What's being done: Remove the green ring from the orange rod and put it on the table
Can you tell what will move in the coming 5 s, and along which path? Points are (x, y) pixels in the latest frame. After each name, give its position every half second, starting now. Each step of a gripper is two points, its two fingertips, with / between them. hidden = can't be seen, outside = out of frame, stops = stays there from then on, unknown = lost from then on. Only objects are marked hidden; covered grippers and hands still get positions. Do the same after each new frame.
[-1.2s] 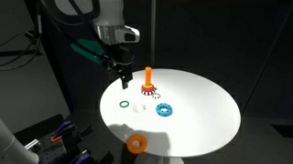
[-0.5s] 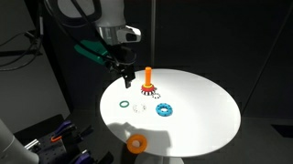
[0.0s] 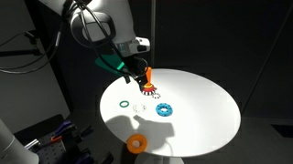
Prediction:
gripper: (141, 91)/(129, 83) (149, 90)/(137, 84) (151, 84)/(140, 78) (151, 82)/(139, 77) (151, 82)/(139, 77) (150, 84)/(139, 79) (151, 84)/(140, 80) (154, 86)/(143, 82) stops

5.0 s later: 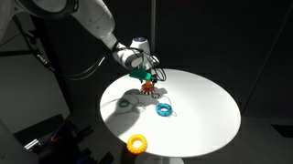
light green ring: (147, 86) (147, 86) (148, 85) (149, 83) (149, 75) (150, 68) (148, 62) (145, 67) (144, 89) (143, 100) (144, 101)
gripper: (153, 86)/(143, 83) (154, 86)/(143, 84) (153, 87)/(145, 85) (153, 84)/(145, 82) (154, 77)/(146, 76) (154, 69)/(146, 68) (153, 64)/(144, 62) (150, 68)/(141, 66) (149, 76)/(140, 72) (149, 78)/(138, 73) (145, 78)/(133, 72)

